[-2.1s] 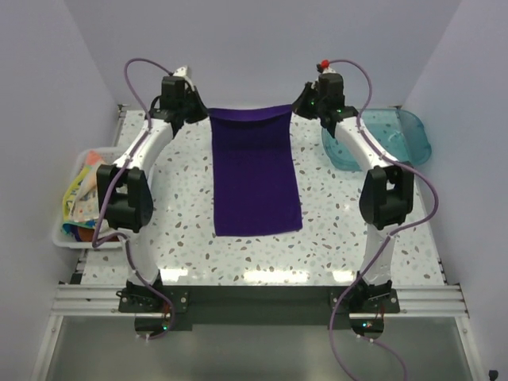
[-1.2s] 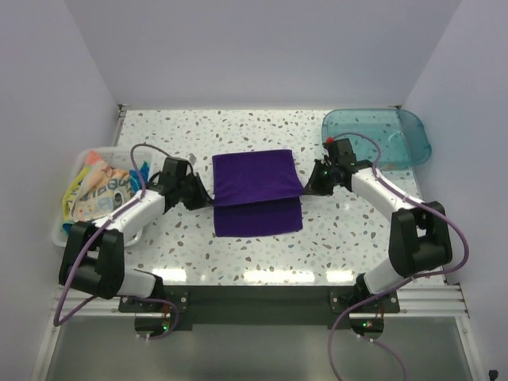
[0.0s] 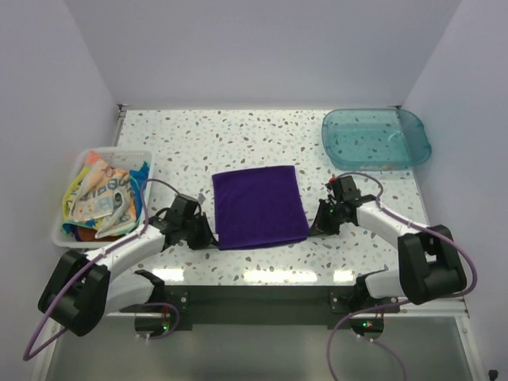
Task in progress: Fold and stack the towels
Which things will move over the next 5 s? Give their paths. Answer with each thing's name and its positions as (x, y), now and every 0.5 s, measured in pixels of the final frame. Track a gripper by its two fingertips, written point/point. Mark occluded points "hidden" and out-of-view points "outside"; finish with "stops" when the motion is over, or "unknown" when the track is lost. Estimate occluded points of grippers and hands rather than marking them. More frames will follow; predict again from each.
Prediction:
purple towel: (260, 208) (261, 210) (262, 210) (262, 213) (264, 220) stops
robot's left gripper: (217, 245)/(218, 245) (217, 247)/(219, 247) (213, 226)/(223, 223) (225, 236)/(231, 235) (219, 230)/(229, 228) (221, 186)/(228, 186) (217, 188)/(227, 188) (218, 158)/(233, 167) (224, 168)/(233, 180) (226, 173)/(234, 185) (225, 176)/(231, 185)
robot's right gripper: (309, 233)/(309, 233) (310, 235)/(311, 236) (307, 217)/(315, 218) (299, 230)/(304, 231) (300, 226)/(307, 227) (291, 183)/(294, 183) (297, 186)/(301, 186) (296, 171)/(305, 165) (293, 180)/(299, 173) (296, 182)/(297, 181) (296, 182)/(296, 182)

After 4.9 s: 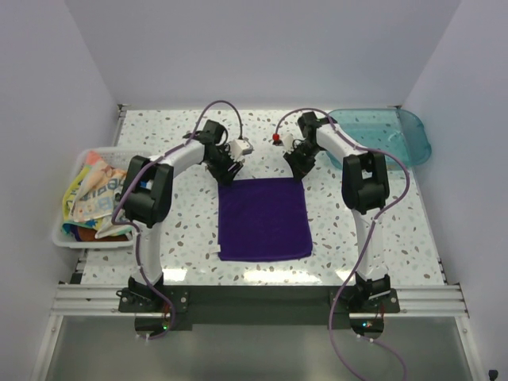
purple towel: (264, 220) (264, 220) (264, 218) (262, 210) (257, 202) (259, 209) (260, 216) (260, 220) stops
robot's left gripper: (225, 176)/(231, 185) (223, 179)/(228, 186) (223, 183)/(225, 185) (223, 178)/(223, 178) (214, 167)/(214, 167) (214, 199)/(214, 199) (217, 220)/(217, 220) (214, 221)/(214, 221) (213, 227)/(214, 227) (209, 237)/(225, 237) (228, 228)/(236, 228)
robot's right gripper: (296, 182)/(296, 182) (296, 182)/(296, 182) (297, 182)/(297, 182) (296, 170)/(296, 170) (295, 165)/(295, 165) (304, 194)/(304, 194) (306, 208)/(306, 208) (304, 210)/(304, 210) (303, 222)/(303, 222) (301, 233)/(310, 231) (292, 221)/(297, 220)

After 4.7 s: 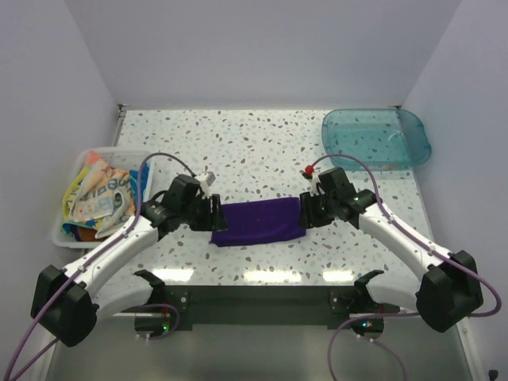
purple towel: (260, 222) (261, 222) (262, 222) (263, 222) (262, 223) (260, 222) (245, 209) (245, 209) (245, 209) (247, 209) (251, 209)
robot's left gripper: (215, 227)/(228, 227) (225, 246)/(231, 246) (223, 238)/(234, 237) (225, 236)/(233, 236) (220, 232)/(231, 231) (224, 222)/(233, 222) (208, 196)/(228, 198) (280, 208)/(293, 216) (281, 216)/(292, 224) (284, 220)/(284, 220) (289, 217)/(289, 217)
robot's right gripper: (298, 225)/(306, 223) (298, 233)/(302, 233) (300, 214)/(305, 213) (294, 204)/(299, 204) (301, 199)/(308, 199) (308, 216)/(322, 215) (310, 215)/(334, 217) (326, 212)/(351, 221) (323, 216)/(346, 226) (312, 212)/(331, 225) (289, 200)/(303, 216)

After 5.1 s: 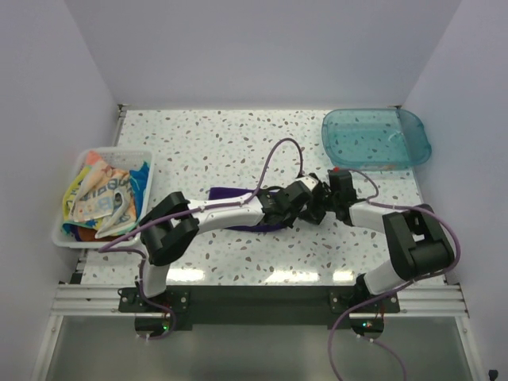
purple towel: (252, 210) (256, 210) (265, 207) (295, 167) (327, 138) (340, 132) (348, 134) (357, 143) (359, 144) stops
robot's left gripper: (289, 217)/(289, 217) (292, 214)/(293, 215) (274, 199)/(298, 211) (193, 174)/(219, 176) (177, 187)/(204, 188) (176, 189)/(202, 191) (176, 192)/(203, 193) stops
robot's right gripper: (283, 199)/(297, 215) (282, 208)/(286, 212) (291, 202)/(292, 202) (311, 148)/(312, 148) (353, 120)/(353, 120) (374, 120)/(374, 120) (378, 126)/(379, 126) (379, 134)/(380, 133) (383, 134)/(384, 134) (388, 137)/(395, 134) (393, 142)/(403, 140)

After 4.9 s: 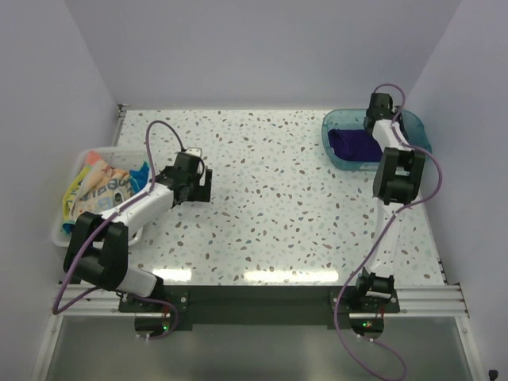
robot's left gripper: (179, 193)/(205, 195) (179, 193)/(205, 195) (179, 194)/(205, 196) (180, 194)/(206, 197) (180, 193)/(206, 195) (179, 191)/(205, 193) (173, 185)/(200, 186) (113, 168)/(139, 156) (114, 187)/(136, 176) (114, 205)/(129, 195) (111, 176)/(111, 176)
robot's right gripper: (397, 141)/(407, 138) (376, 138)/(381, 138) (377, 145)/(382, 146) (371, 143)/(377, 144) (339, 134)/(340, 134) (330, 142)/(331, 142) (338, 126)/(349, 128) (295, 170)/(317, 167) (297, 198)/(318, 193) stops

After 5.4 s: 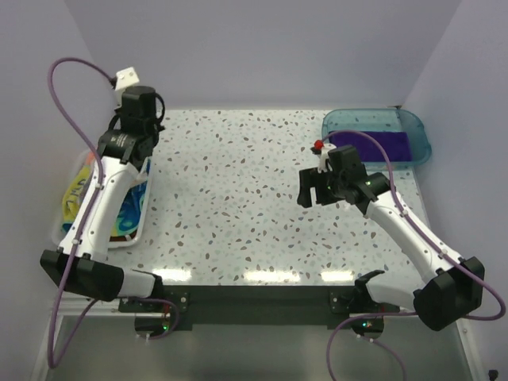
striped towel with RABBIT lettering: (116, 175) (272, 154) (285, 189) (296, 222) (290, 216) (281, 202) stops
robot's left gripper: (146, 122)/(146, 122) (244, 139)/(244, 139) (262, 267)/(270, 273) (255, 238)/(272, 248) (247, 220)/(257, 223) (232, 184)/(251, 188) (230, 217)/(254, 222) (236, 231)/(257, 238) (258, 227)/(267, 230) (250, 235)/(266, 237) (244, 252)/(259, 254)
robot's right gripper: (298, 201)/(320, 195) (320, 185)/(345, 182) (315, 195)/(339, 192) (313, 216)/(330, 214) (311, 229)/(320, 229) (296, 201)/(307, 200) (311, 220)/(327, 220) (312, 227)/(329, 228) (314, 226)/(331, 229) (318, 227)/(335, 229) (320, 232)/(336, 234)

